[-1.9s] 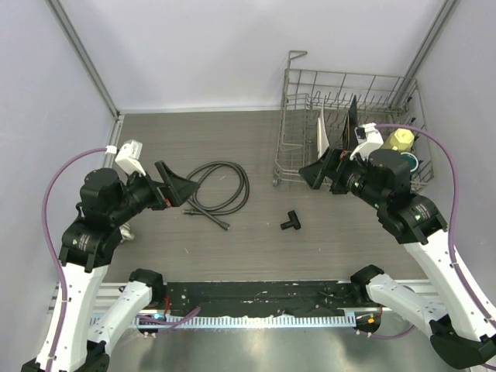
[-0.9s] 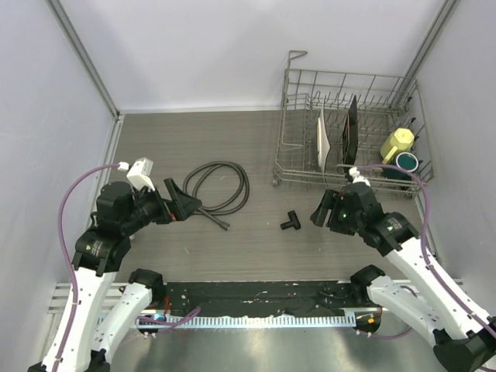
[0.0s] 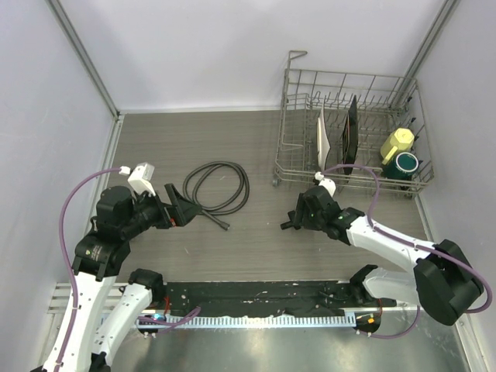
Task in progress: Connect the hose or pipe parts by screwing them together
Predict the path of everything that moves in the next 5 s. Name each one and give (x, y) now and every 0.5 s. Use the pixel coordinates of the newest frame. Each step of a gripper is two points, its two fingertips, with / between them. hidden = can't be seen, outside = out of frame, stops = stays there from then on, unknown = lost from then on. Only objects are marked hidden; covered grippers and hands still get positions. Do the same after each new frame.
black T-shaped connector: (291, 221) (290, 221) (290, 222) (290, 222) (290, 222) (290, 222) (283, 211) (270, 211) stops
robot's left gripper: (180, 208)/(201, 206) (180, 208)/(201, 206) (180, 208)/(201, 205) (181, 208)/(202, 205) (182, 209)/(202, 206) (183, 211)/(203, 207) (195, 216)/(211, 210) (238, 225)/(255, 223) (251, 213)/(265, 211) (258, 212)/(268, 211) (263, 215)/(265, 215)
robot's right gripper: (294, 219)/(309, 221) (288, 222)/(303, 225) (287, 225)/(300, 228) (295, 209)/(309, 213) (290, 212)/(304, 215) (289, 214)/(302, 215) (287, 205)/(293, 206) (266, 201)/(272, 202) (267, 203)/(273, 204) (267, 203)/(273, 204) (264, 203)/(277, 204)

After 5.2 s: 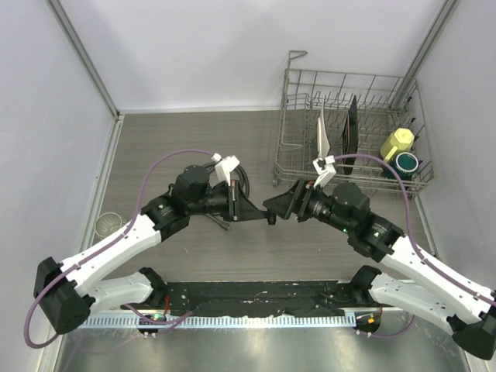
black T-shaped connector: (268, 214) (263, 219) (260, 214) (266, 214) (267, 215) (267, 216) (267, 216) (267, 216) (267, 217) (266, 220) (265, 224)
robot's left gripper: (261, 214)/(262, 215) (253, 220)/(254, 221) (249, 216)/(250, 217) (254, 216)/(255, 217) (255, 218)/(255, 220) (255, 217)/(255, 218) (255, 217)/(255, 219) (255, 218)/(255, 220) (256, 219)/(256, 221) (254, 223)/(255, 224) (254, 228)/(254, 230)
robot's right gripper: (264, 203)/(277, 202) (268, 214)/(269, 207) (274, 215)/(278, 208) (261, 222)/(263, 217) (264, 219)/(263, 215) (264, 220)/(263, 218) (263, 220)/(262, 218) (263, 220)/(262, 218) (262, 221)/(261, 219) (261, 225)/(261, 223) (260, 228)/(260, 226)

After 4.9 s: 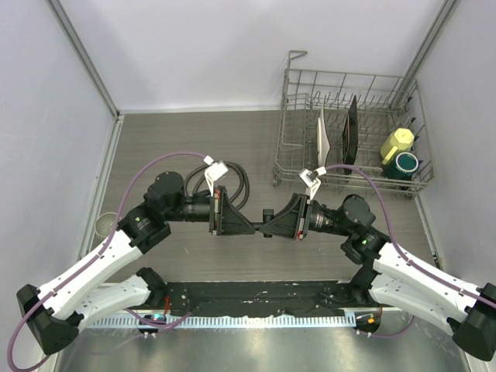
black T-shaped connector: (265, 223) (266, 226) (273, 219) (293, 208) (312, 211) (324, 211) (323, 213) (322, 214) (326, 214) (331, 211) (333, 211)
robot's left gripper: (254, 228)/(254, 230) (254, 230)/(255, 232) (240, 214)/(254, 222) (206, 216)/(228, 221) (220, 212)/(228, 235) (210, 210)/(231, 206) (197, 228)/(212, 212) (208, 201)/(231, 202) (217, 207)/(220, 230) (226, 218)/(224, 238) (226, 219)/(224, 236)
robot's right gripper: (260, 228)/(260, 226) (260, 230)/(260, 227) (263, 226)/(264, 225) (283, 212)/(288, 210) (309, 210)/(313, 208) (316, 214)/(321, 212) (315, 215)/(321, 213) (313, 216)/(319, 214) (320, 216)/(326, 214) (323, 214)/(329, 212) (325, 213)/(331, 211)

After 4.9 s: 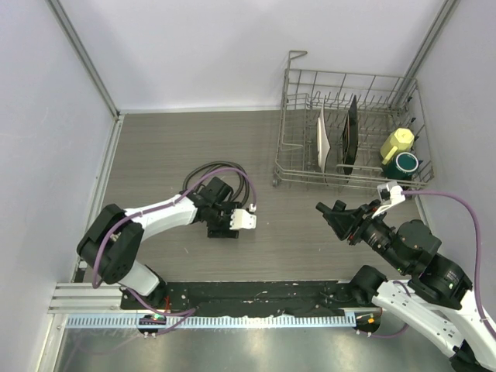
black T-shaped connector: (333, 211) (333, 211) (308, 215) (274, 209) (260, 214) (255, 232) (256, 240) (256, 246) (253, 252) stops
robot's left gripper: (226, 219)/(224, 236) (227, 227)/(226, 232) (246, 183)/(248, 188) (235, 218)/(235, 225) (235, 230)/(235, 236) (237, 233)/(236, 239) (239, 243)/(237, 249) (241, 252)/(239, 257) stops
robot's right gripper: (325, 213)/(331, 211) (325, 212)/(331, 210) (301, 218)/(307, 214) (263, 205)/(266, 198) (257, 218)/(256, 209) (254, 233)/(251, 225) (253, 239)/(249, 235) (254, 243)/(249, 240) (250, 253)/(245, 250) stops

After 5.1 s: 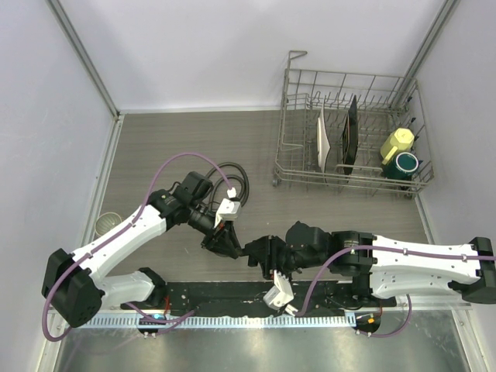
black T-shaped connector: (251, 254) (248, 253) (247, 252) (242, 253) (240, 251) (238, 248) (235, 245) (234, 237) (233, 229) (233, 225) (238, 221)
robot's left gripper: (240, 252)/(238, 257) (239, 252)/(237, 257) (239, 252)/(237, 257) (234, 254)/(232, 259) (232, 251)/(231, 257) (232, 248)/(231, 254) (230, 246)/(229, 252) (226, 243)/(226, 249) (226, 234)/(228, 239) (226, 230)/(228, 235) (229, 229)/(231, 234)
robot's right gripper: (250, 252)/(245, 249) (247, 250)/(242, 247) (246, 251)/(241, 248) (241, 253)/(235, 249) (239, 252)/(235, 245) (238, 251)/(236, 242) (233, 249)/(235, 240) (223, 242)/(228, 237) (225, 231)/(231, 229) (227, 226)/(233, 226) (231, 225)/(237, 227)

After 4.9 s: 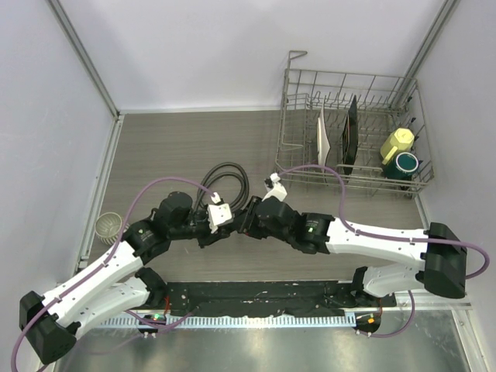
black T-shaped connector: (238, 222) (239, 220) (244, 225) (245, 237) (244, 245) (244, 244) (243, 244) (239, 241) (234, 236) (235, 233) (243, 230)
robot's left gripper: (229, 229)/(230, 234) (234, 226)/(235, 232) (236, 228)/(237, 234) (237, 243)/(237, 249) (237, 248)/(236, 254) (237, 248)/(236, 254) (237, 246)/(236, 252) (234, 240)/(234, 246) (228, 237)/(228, 243) (224, 234)/(225, 239) (222, 201)/(234, 230)
robot's right gripper: (230, 225)/(236, 227) (229, 222)/(240, 225) (248, 219)/(264, 220) (263, 237)/(266, 210) (256, 238)/(246, 214) (256, 250)/(244, 230) (244, 248)/(239, 240) (240, 244)/(239, 235) (233, 243)/(238, 237) (228, 238)/(235, 236) (238, 230)/(243, 230)

